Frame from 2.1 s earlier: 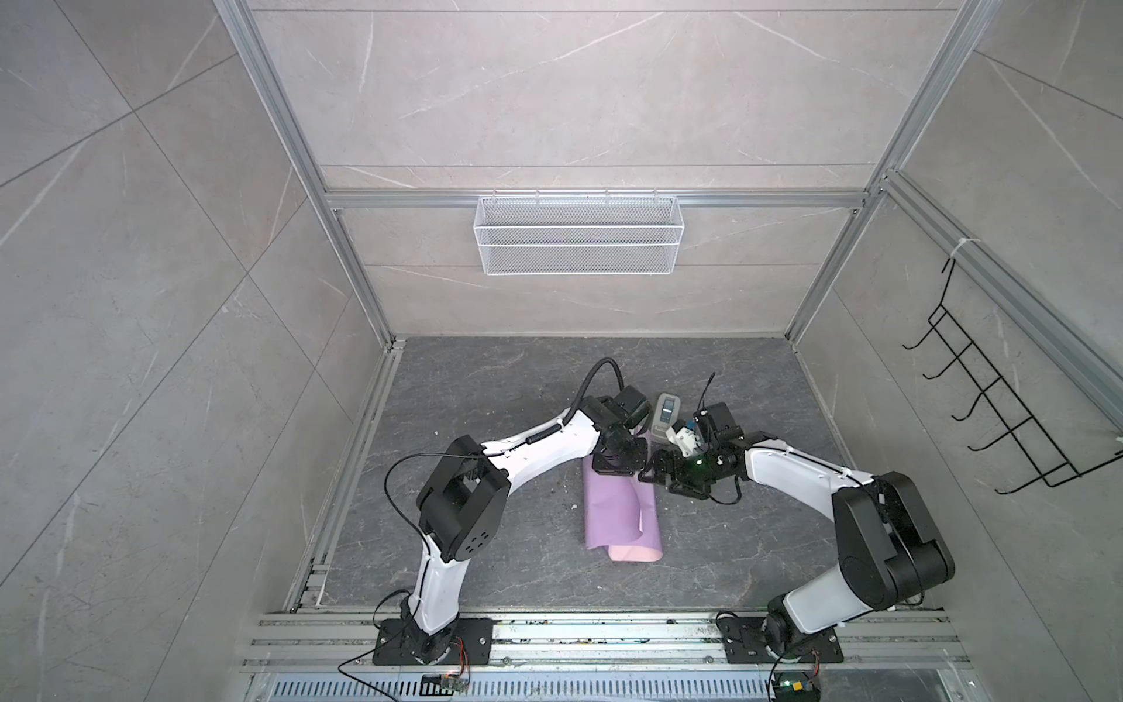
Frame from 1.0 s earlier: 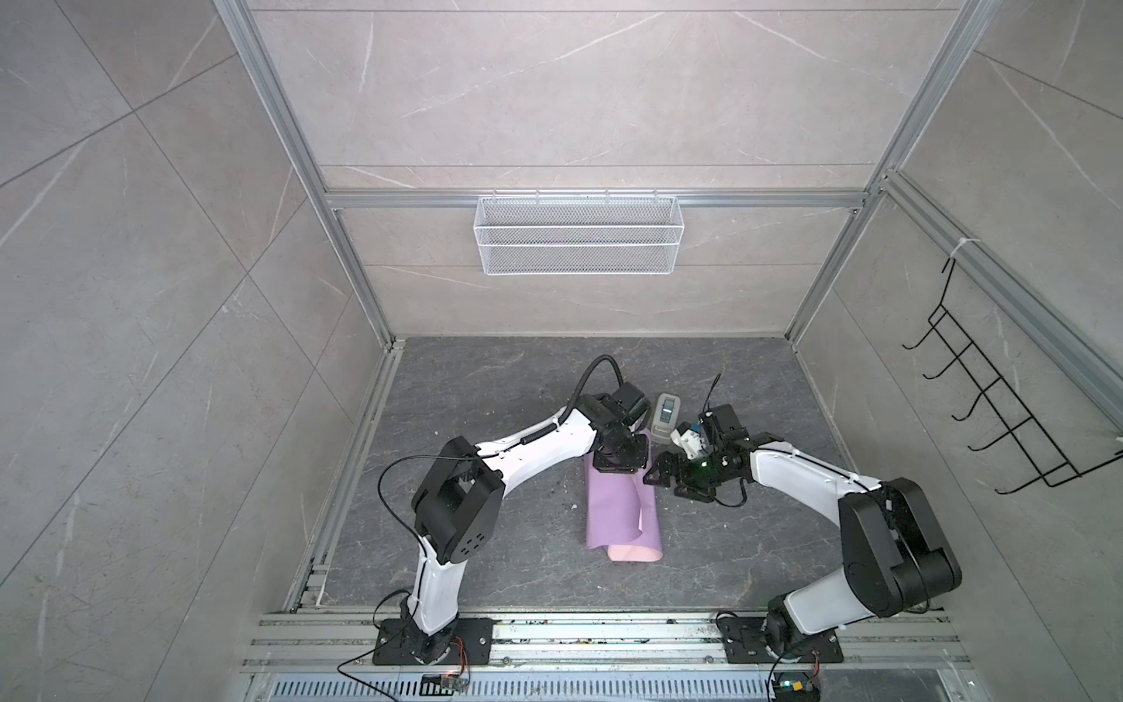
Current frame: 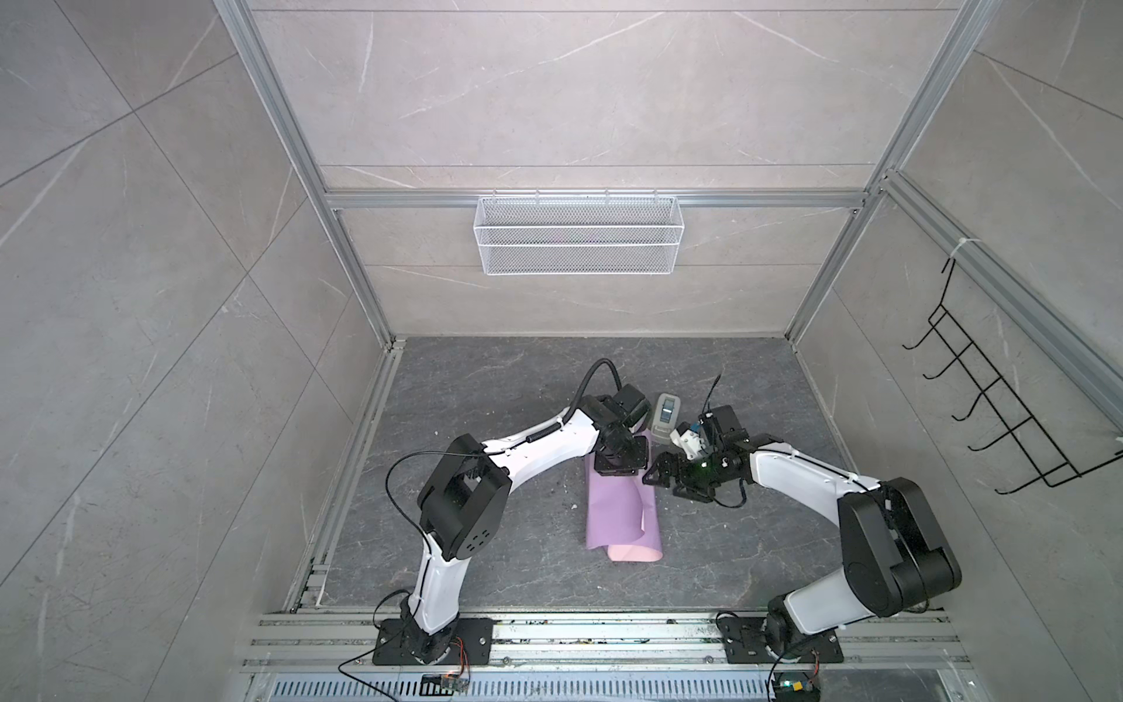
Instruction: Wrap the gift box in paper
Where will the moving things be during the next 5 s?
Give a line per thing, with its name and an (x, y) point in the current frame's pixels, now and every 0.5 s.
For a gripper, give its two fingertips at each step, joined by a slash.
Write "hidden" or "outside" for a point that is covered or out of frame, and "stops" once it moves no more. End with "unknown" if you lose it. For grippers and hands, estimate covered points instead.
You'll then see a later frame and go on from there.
left gripper: (644, 469)/(646, 453) (640, 472)/(642, 456) (645, 472)/(644, 458) (649, 470)/(647, 456) (649, 470)/(648, 456) (649, 469)/(648, 455) (641, 465)/(640, 450) (609, 462)/(608, 443) (614, 477)/(612, 456) stops

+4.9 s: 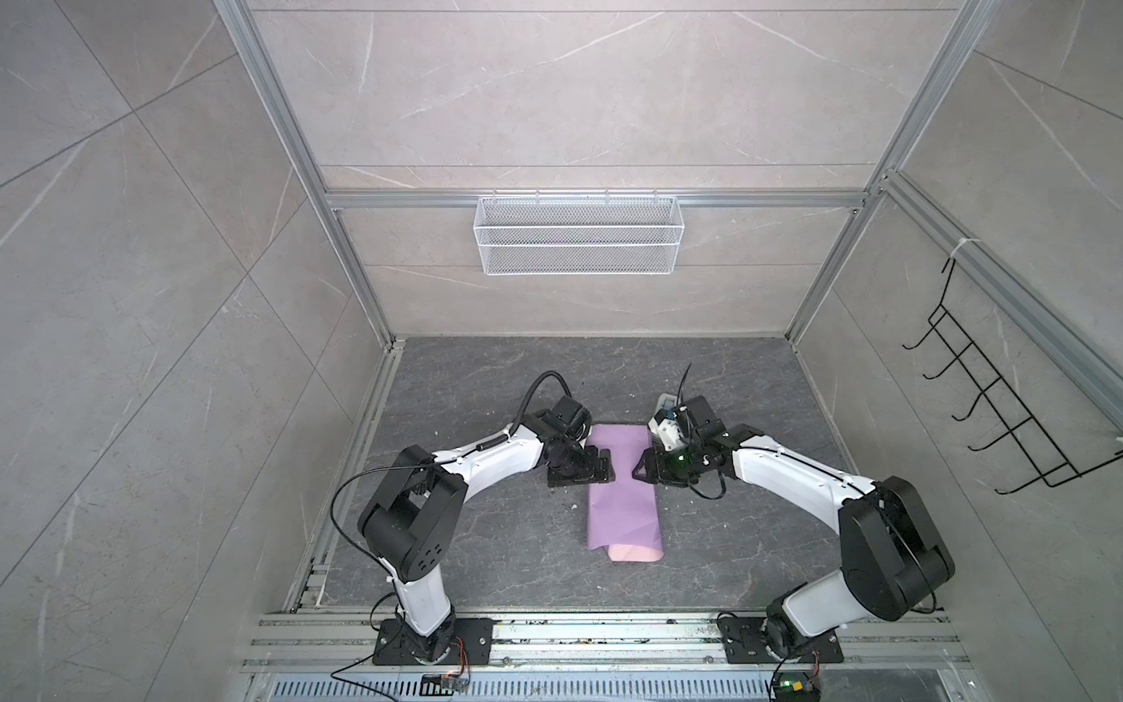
right gripper: (632, 476)/(635, 469) (621, 474)/(625, 467) (611, 472)/(614, 465) (630, 447)/(633, 440) (649, 421)/(653, 414) stops

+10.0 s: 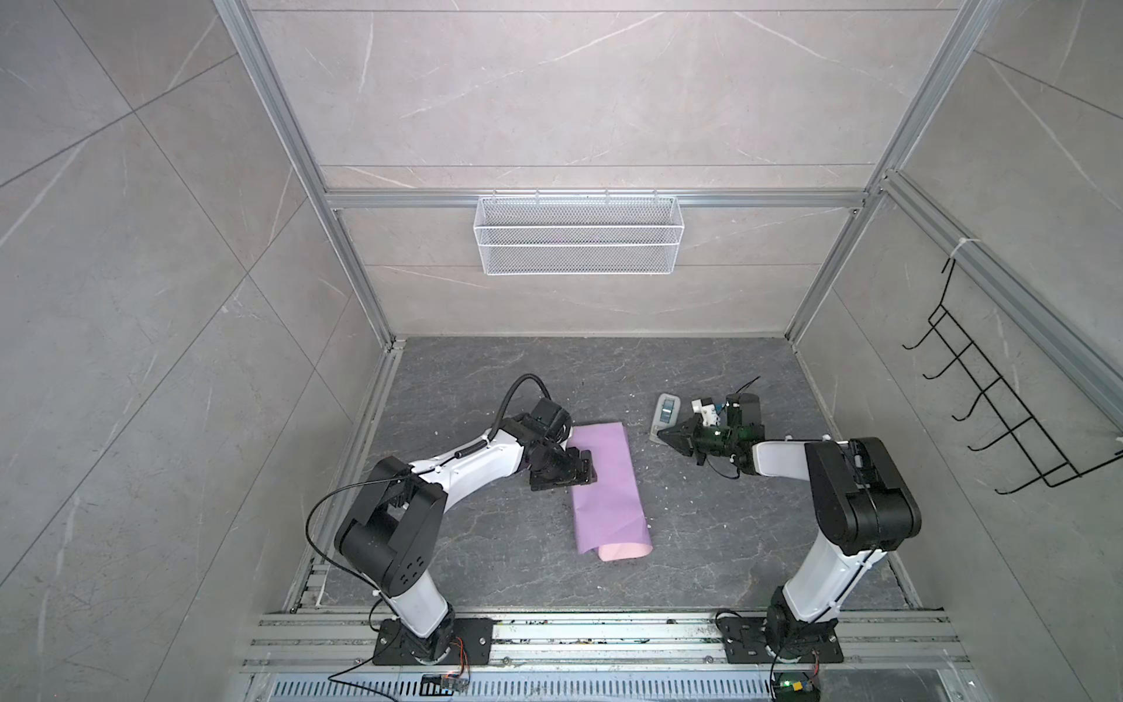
right gripper: (656, 435)/(658, 432) (658, 442)/(660, 438) (660, 448)/(661, 445) (662, 455)/(663, 451) (672, 444)/(674, 441) (635, 462)/(637, 458) (607, 463)/(607, 460) (612, 458)/(612, 455) (620, 461)/(621, 458) stops

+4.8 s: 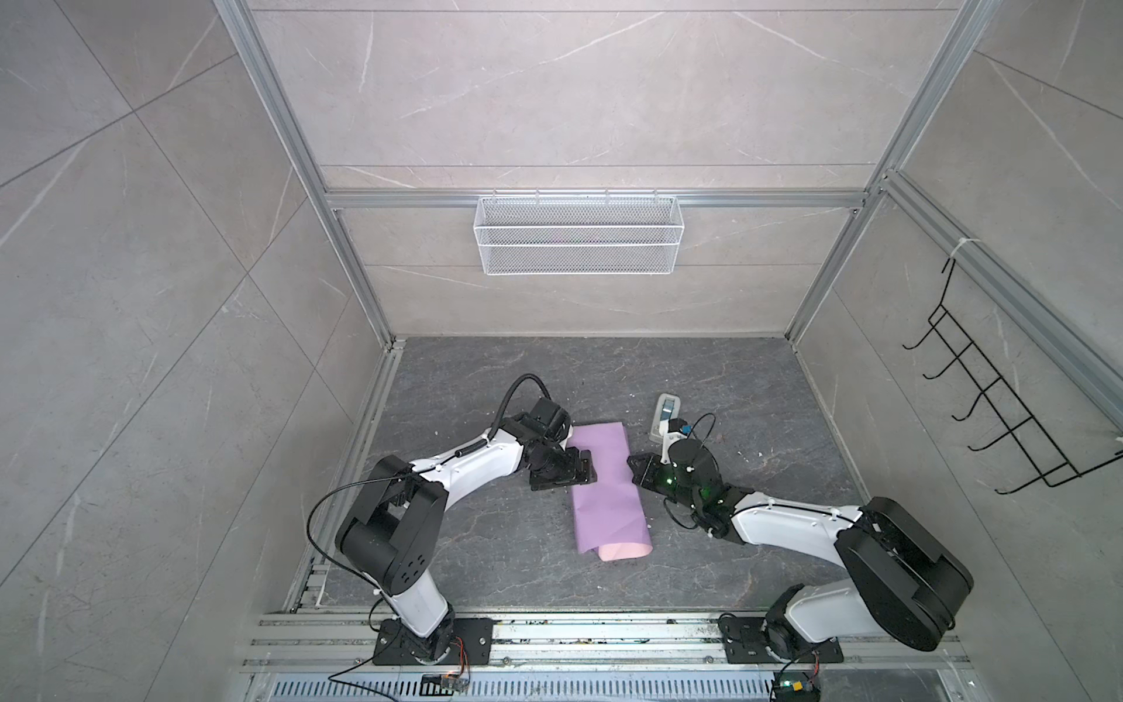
right gripper: (626, 463)/(628, 458) (628, 463)/(630, 458) (641, 460)/(643, 455) (646, 462)/(648, 458) (640, 470)/(640, 467) (632, 469)/(632, 465) (626, 466)/(626, 462) (621, 459)/(621, 456) (618, 457)/(618, 453) (628, 471)/(628, 466) (639, 484)/(638, 478)

